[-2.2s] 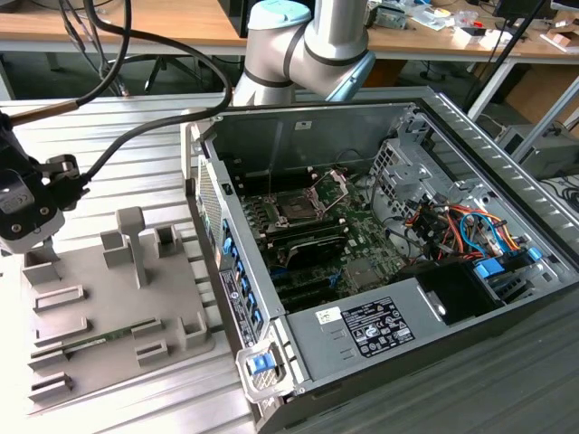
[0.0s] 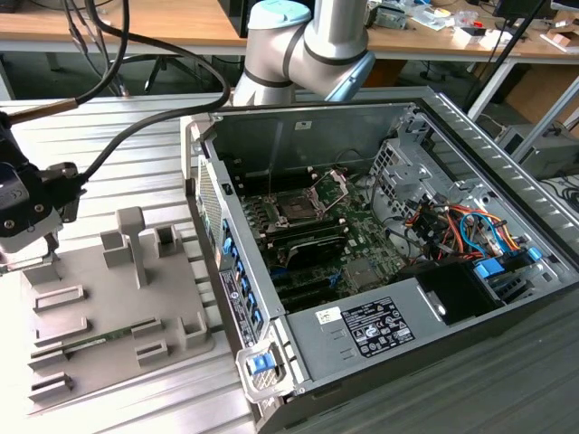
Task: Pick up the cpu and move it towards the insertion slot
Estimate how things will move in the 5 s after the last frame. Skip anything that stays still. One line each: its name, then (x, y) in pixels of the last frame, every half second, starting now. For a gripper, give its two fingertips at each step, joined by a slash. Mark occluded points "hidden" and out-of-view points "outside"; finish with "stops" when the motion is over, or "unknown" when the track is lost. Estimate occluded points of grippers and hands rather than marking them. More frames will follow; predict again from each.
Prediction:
gripper: (48, 242)/outside (49, 251)/outside (49, 257)/outside (49, 257)/outside (48, 255)/outside (48, 254)/outside (47, 253)/outside stops

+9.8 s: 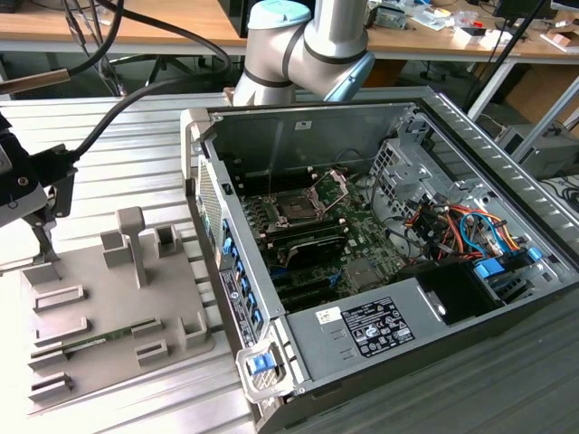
silver square CPU: (12, 248) (12, 247) (11, 245) (10, 242) (8, 239) (7, 236) (6, 235) (5, 234) stops
gripper: (41, 243)/outside (41, 242)/outside (40, 241)/outside (37, 235)/outside (36, 233)/outside (35, 232)/outside (35, 232)/outside (34, 231)/outside stops

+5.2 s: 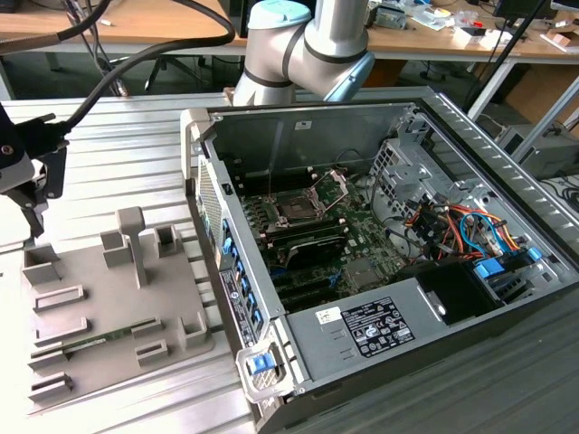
silver square CPU: (4, 230) (3, 229) (3, 228) (2, 226) (2, 226) (1, 224) (0, 223) (0, 221) (0, 219) stops
gripper: (32, 227)/outside (31, 225)/outside (31, 224)/outside (30, 223)/outside (30, 222)/outside (29, 221)/outside (28, 220)/outside (27, 217)/outside (26, 215)/outside (25, 214)/outside (24, 210)/outside

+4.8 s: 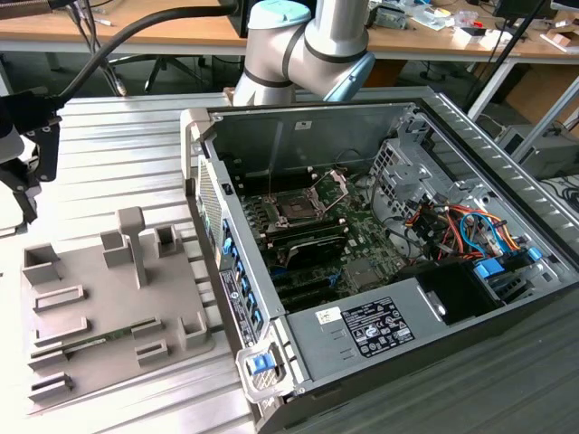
silver square CPU: (0, 216) (0, 213) (0, 209) (0, 205) (0, 203) (0, 203) (1, 202) (2, 202) (5, 201) (7, 201) (12, 200)
gripper: (25, 211)/outside (24, 205)/outside (23, 198)/outside (22, 196)/outside (22, 196)/outside (23, 196)/outside (27, 195)/outside (31, 195)/outside (35, 194)/outside (39, 194)/outside (43, 193)/outside

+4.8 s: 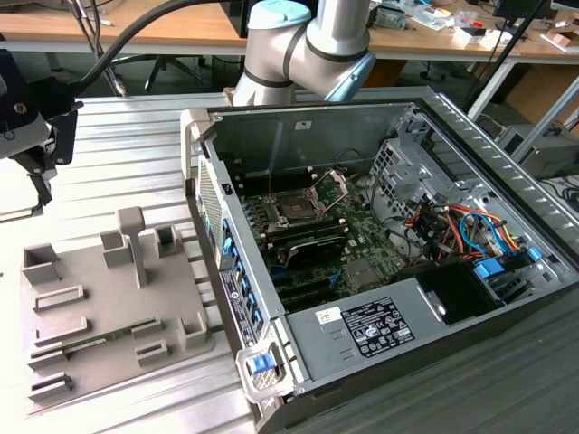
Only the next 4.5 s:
silver square CPU: (9, 201) (16, 200) (24, 198) (31, 197) (38, 196) (44, 194) (51, 193) (57, 192) (63, 192) (68, 191)
gripper: (41, 193)/outside (47, 193)/outside (53, 192)/outside (60, 191)/outside (66, 190)/(7, 203) (73, 190)/(14, 202) (79, 189)/(20, 201) (84, 188)/(26, 200) (90, 188)/(33, 199) (96, 187)/(40, 198)

